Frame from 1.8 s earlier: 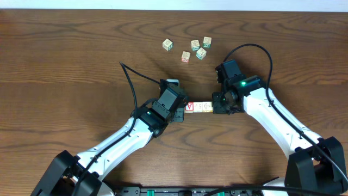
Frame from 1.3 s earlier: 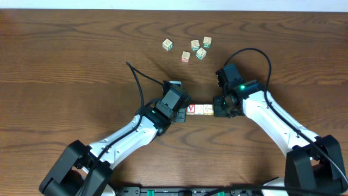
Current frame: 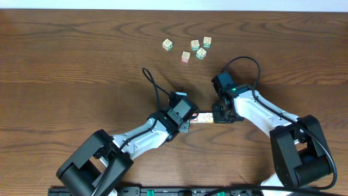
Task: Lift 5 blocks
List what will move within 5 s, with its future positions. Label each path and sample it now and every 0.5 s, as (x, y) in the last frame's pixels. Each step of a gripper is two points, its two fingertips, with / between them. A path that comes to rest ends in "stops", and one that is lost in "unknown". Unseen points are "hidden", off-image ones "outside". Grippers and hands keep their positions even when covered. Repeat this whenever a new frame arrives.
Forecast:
robot's left gripper: (178, 117)/(180, 118) (173, 117)/(180, 119) (167, 105)/(175, 106) (151, 89)/(164, 91) (133, 80)/(155, 84) (132, 78)/(155, 82) (108, 52)/(134, 53) (83, 75)/(111, 74) (64, 101)/(92, 96) (72, 109)/(97, 103) (79, 115)/(102, 109)
robot's right gripper: (221, 119)/(221, 119) (223, 118)/(223, 118) (225, 108)/(225, 108) (226, 83)/(239, 82) (226, 68)/(252, 67) stops

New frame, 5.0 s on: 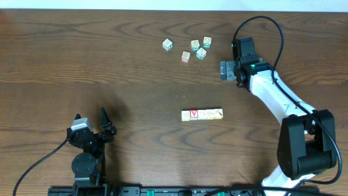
robot's left gripper: (79, 115)/(102, 109) (80, 115)/(103, 109) (80, 115)/(103, 109) (80, 114)/(103, 110) (88, 112)/(111, 111) (91, 115)/(114, 113) (93, 117)/(115, 115) stops
robot's right gripper: (226, 68)/(252, 67) (226, 68)/(252, 67) (226, 68)/(252, 67) (226, 68)/(252, 67) (225, 69)/(250, 67) (219, 61)/(247, 58) (240, 42)/(275, 41) (266, 61)/(306, 62) (268, 92)/(303, 94) (267, 102)/(302, 102) (264, 105)/(297, 106)

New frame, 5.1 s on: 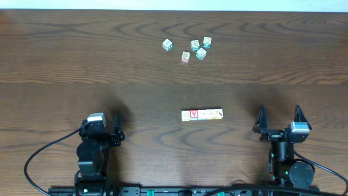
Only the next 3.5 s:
robot's right gripper: (262, 106)/(294, 106) (256, 111)/(287, 112) stops

